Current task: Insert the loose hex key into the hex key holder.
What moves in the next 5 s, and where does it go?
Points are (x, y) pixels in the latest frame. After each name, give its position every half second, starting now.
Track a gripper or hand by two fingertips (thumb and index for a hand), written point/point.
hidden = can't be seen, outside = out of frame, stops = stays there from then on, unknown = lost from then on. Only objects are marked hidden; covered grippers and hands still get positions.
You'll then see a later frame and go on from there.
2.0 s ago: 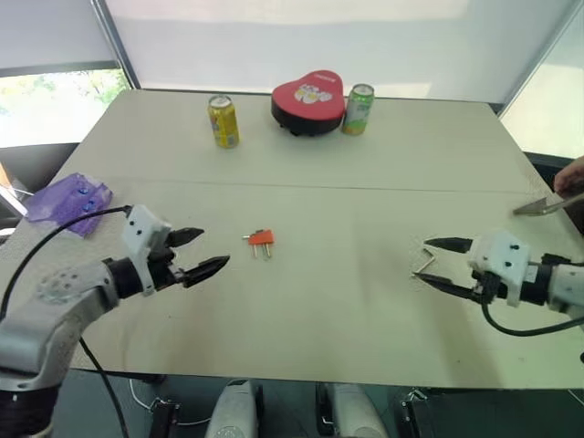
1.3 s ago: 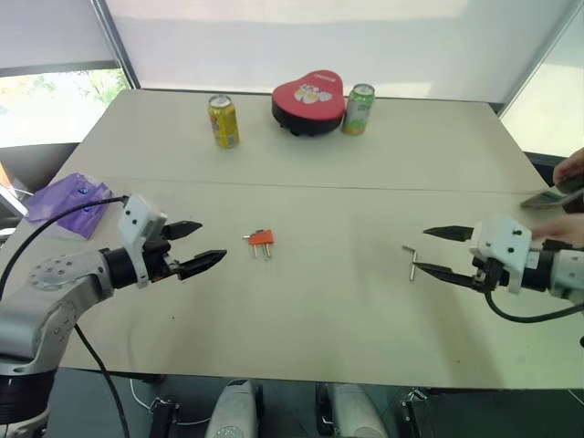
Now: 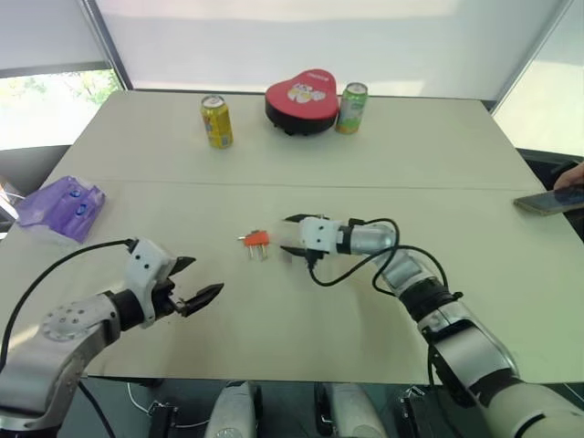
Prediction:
orange hex key holder: (256, 240) (252, 241) (248, 242) (248, 242) (247, 243) (300, 184) (296, 186) (296, 190) (299, 191) (299, 191) (292, 188)
smartphone: (553, 201) (551, 197) (552, 198) (551, 200) (552, 201) (553, 198) (547, 183) (539, 180) (535, 180) stops
left gripper: (196, 259)/(224, 284) (192, 265)/(221, 290) (190, 266)/(220, 290) (190, 266)/(220, 289) (190, 260)/(221, 284) (219, 186)/(244, 207) (277, 172)/(295, 195) (287, 172)/(300, 193) (298, 181)/(300, 185) (298, 182)/(300, 186) (291, 180)/(293, 185)
right gripper: (284, 219)/(279, 246) (265, 225)/(262, 252) (255, 225)/(251, 252) (257, 227)/(251, 251) (256, 235)/(253, 248) (308, 174)/(308, 193) (306, 175)/(308, 193) (305, 180)/(308, 198) (306, 176)/(309, 198) (324, 169)/(321, 204) (392, 180)/(372, 218)
human hand on the right: (563, 183)/(554, 189) (563, 178)/(553, 183) (563, 180)/(554, 185) (560, 183)/(551, 188) (560, 183)/(550, 189) (562, 179)/(553, 184) (580, 159)/(532, 168) (568, 169)/(516, 167) (562, 170)/(511, 171) (560, 173)/(510, 172) (562, 175)/(513, 173)

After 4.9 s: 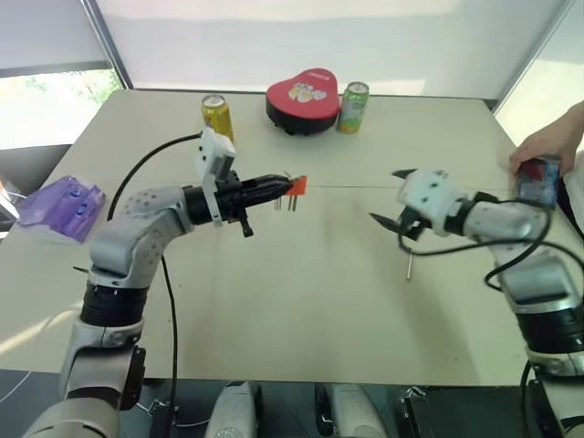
orange hex key holder: (292, 188) (291, 186) (290, 184) (291, 181) (297, 175) (302, 171) (300, 170) stops
silver hex key: (409, 261) (408, 261) (407, 261) (391, 234) (352, 167) (319, 117) (312, 123) (310, 127) stops
left gripper: (291, 181)/(293, 185) (290, 179)/(292, 183) (289, 177)/(291, 181) (290, 174)/(293, 179) (296, 168)/(299, 172) (301, 162)/(303, 167) (299, 162)/(301, 166) stops
right gripper: (391, 173)/(370, 214) (396, 208)/(382, 236) (401, 243)/(395, 258) (388, 229)/(386, 239) (352, 161)/(349, 170) (322, 109)/(318, 117) (316, 114)/(311, 122) (313, 118)/(309, 125) stops

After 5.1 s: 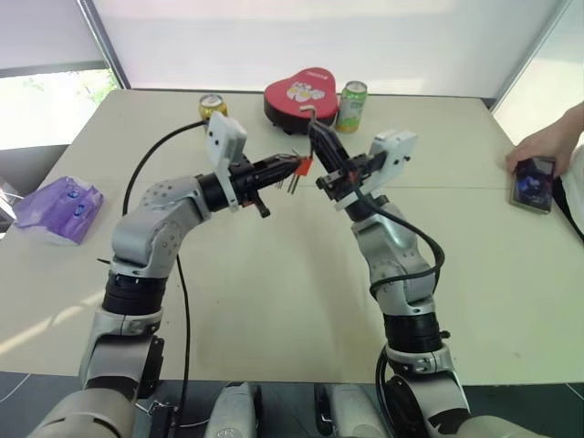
orange hex key holder: (297, 168) (298, 161) (303, 150) (303, 133) stops
silver hex key: (310, 131) (314, 115) (321, 85) (329, 74) (323, 75) (321, 78) (318, 81) (318, 82) (318, 84) (317, 87) (313, 90)
smartphone: (533, 184) (540, 189) (557, 203) (577, 248) (566, 257) (567, 258) stops
left gripper: (298, 157)/(302, 162) (299, 148)/(302, 154) (301, 138)/(306, 143) (299, 121)/(304, 127) stops
right gripper: (313, 121)/(309, 129) (317, 105)/(313, 112) (325, 75)/(320, 83) (333, 66)/(328, 73) (326, 66)/(321, 73) (323, 69)/(319, 76) (321, 72)/(316, 80) (321, 73)/(317, 80) (321, 74)/(316, 82) (327, 78)/(317, 85) (350, 83)/(324, 89)
human hand on the right: (556, 176)/(509, 172) (563, 175)/(522, 176) (575, 173)/(549, 187) (551, 225)/(534, 220) (547, 233)/(524, 224) (549, 231)/(526, 223) (551, 229)/(529, 222) (551, 229)/(528, 222) (550, 229)/(527, 222) (550, 232)/(528, 223) (549, 241)/(530, 227)

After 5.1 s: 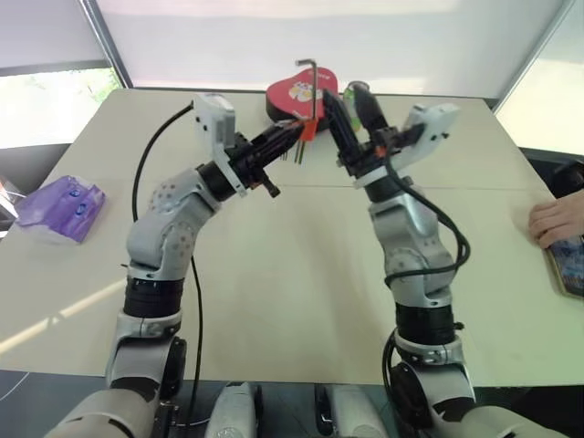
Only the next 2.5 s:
orange hex key holder: (302, 134) (308, 141) (327, 167) (342, 231) (337, 241) (339, 241)
silver hex key: (312, 90) (312, 140) (332, 172) (349, 235) (344, 245) (346, 245)
smartphone: (571, 260) (575, 264) (576, 268) (575, 266) (576, 269) (577, 271)
left gripper: (300, 121)/(305, 127) (306, 130)/(310, 135) (325, 156)/(329, 161) (341, 216)/(344, 220) (320, 218)/(333, 228) (299, 214)/(321, 234)
right gripper: (355, 84)/(325, 89) (370, 87)/(340, 91) (390, 99)/(358, 103) (457, 143)/(423, 146) (447, 160)/(414, 171) (423, 181)/(395, 204)
human hand on the right: (548, 243)/(530, 228) (558, 247)/(545, 237) (562, 248)/(550, 239) (559, 246)/(546, 236) (559, 249)/(545, 240) (563, 252)/(549, 241)

